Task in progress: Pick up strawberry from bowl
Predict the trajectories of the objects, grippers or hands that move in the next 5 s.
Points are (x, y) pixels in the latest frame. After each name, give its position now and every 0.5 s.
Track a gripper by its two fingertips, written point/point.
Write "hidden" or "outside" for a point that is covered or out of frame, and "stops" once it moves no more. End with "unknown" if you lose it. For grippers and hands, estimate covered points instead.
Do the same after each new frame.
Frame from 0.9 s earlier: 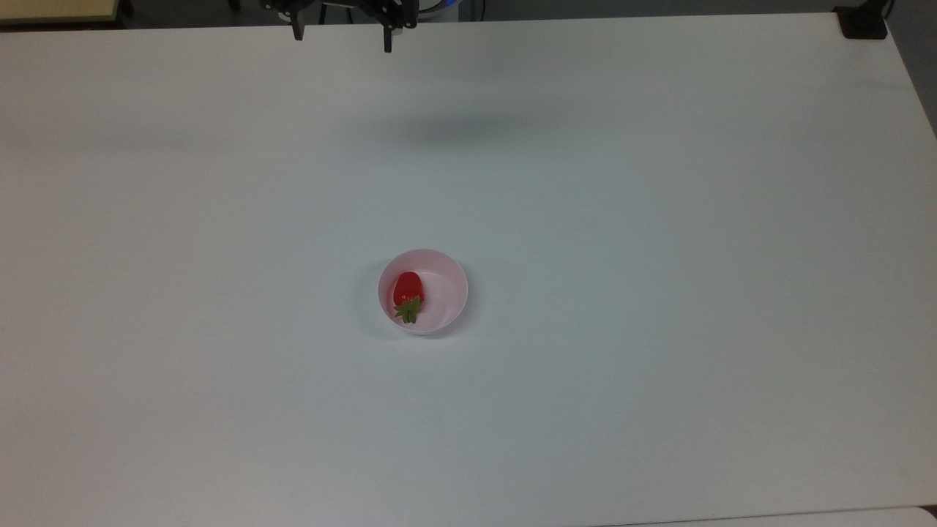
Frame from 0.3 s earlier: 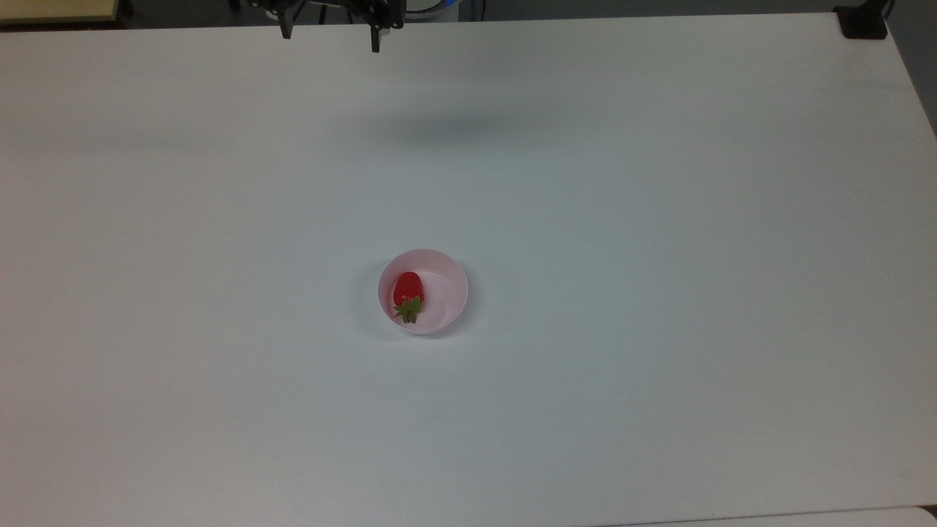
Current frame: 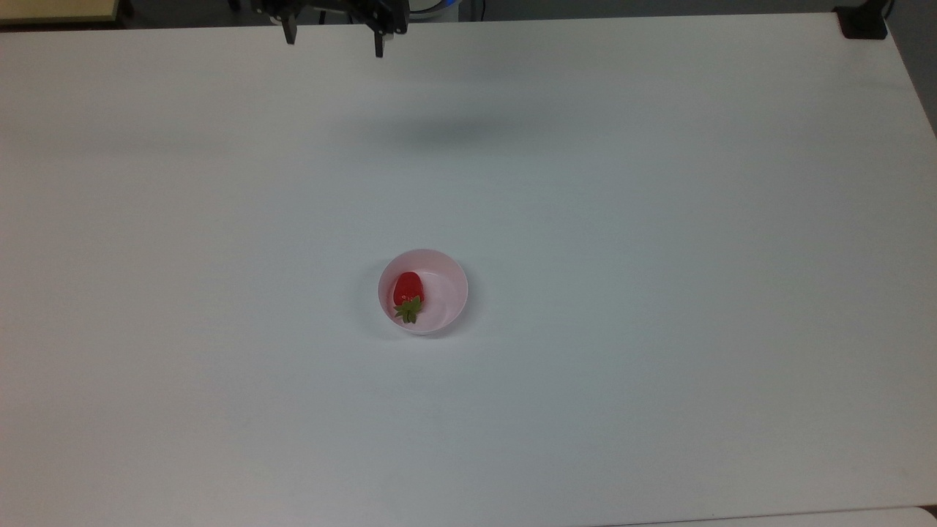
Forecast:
red toy strawberry: (408, 296) (408, 296) (408, 296) (408, 296) (408, 296) (407, 296) (399, 297) (399, 297) (407, 296) (405, 285) (352, 268)
pink bowl: (423, 291) (423, 291) (423, 291) (423, 291) (423, 291) (421, 292) (414, 293) (411, 293) (404, 292) stops
gripper: (297, 40)/(376, 52) (325, 124)/(402, 131) (359, 204)/(433, 211) (387, 260)/(442, 265) (400, 286)/(442, 290) (389, 293)/(442, 299) (375, 291)/(439, 298) (380, 296)/(435, 302) (391, 301)/(428, 305) (391, 301)/(424, 304) (340, 272)/(376, 277)

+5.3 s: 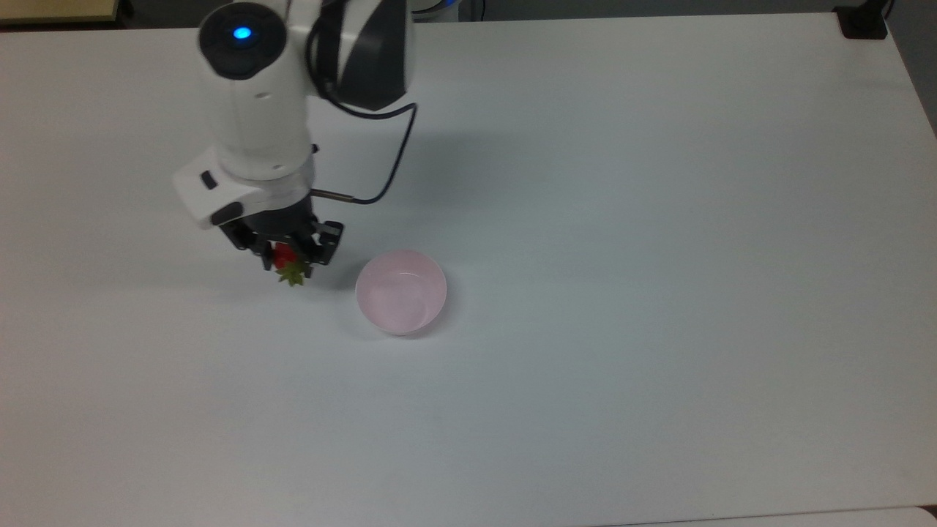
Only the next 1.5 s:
red toy strawberry: (287, 261) (237, 278) (222, 286) (221, 285)
gripper: (272, 265)/(307, 272) (215, 282)/(248, 289) (190, 280)/(246, 294) (229, 232)/(301, 244)

